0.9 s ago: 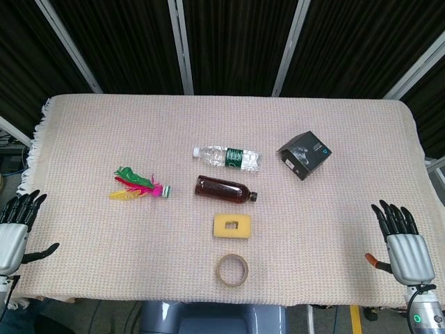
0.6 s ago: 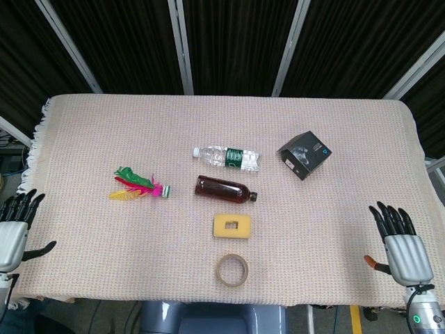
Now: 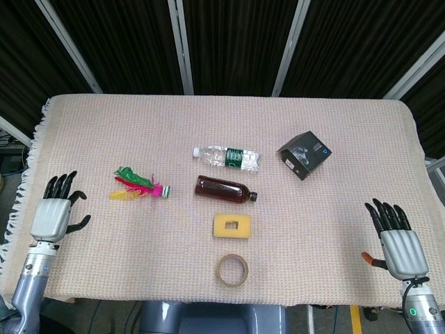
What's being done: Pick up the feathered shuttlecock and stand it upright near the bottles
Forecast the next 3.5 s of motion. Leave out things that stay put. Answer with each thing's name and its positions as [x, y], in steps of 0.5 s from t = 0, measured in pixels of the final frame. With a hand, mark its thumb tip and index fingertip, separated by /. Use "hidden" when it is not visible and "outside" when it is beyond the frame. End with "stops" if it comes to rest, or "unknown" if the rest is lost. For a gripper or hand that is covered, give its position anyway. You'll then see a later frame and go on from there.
colorful feathered shuttlecock: [141, 186] [141, 186] [141, 186] [141, 186] [140, 183] [164, 180] [185, 191] [188, 195]
left robot hand: [90, 216]/[86, 198] [108, 206]/[104, 190] [124, 199]/[122, 186] [131, 198]/[127, 188] [126, 193]/[123, 186] [149, 183]/[145, 179] [175, 186]/[177, 164] [168, 198]/[166, 152]

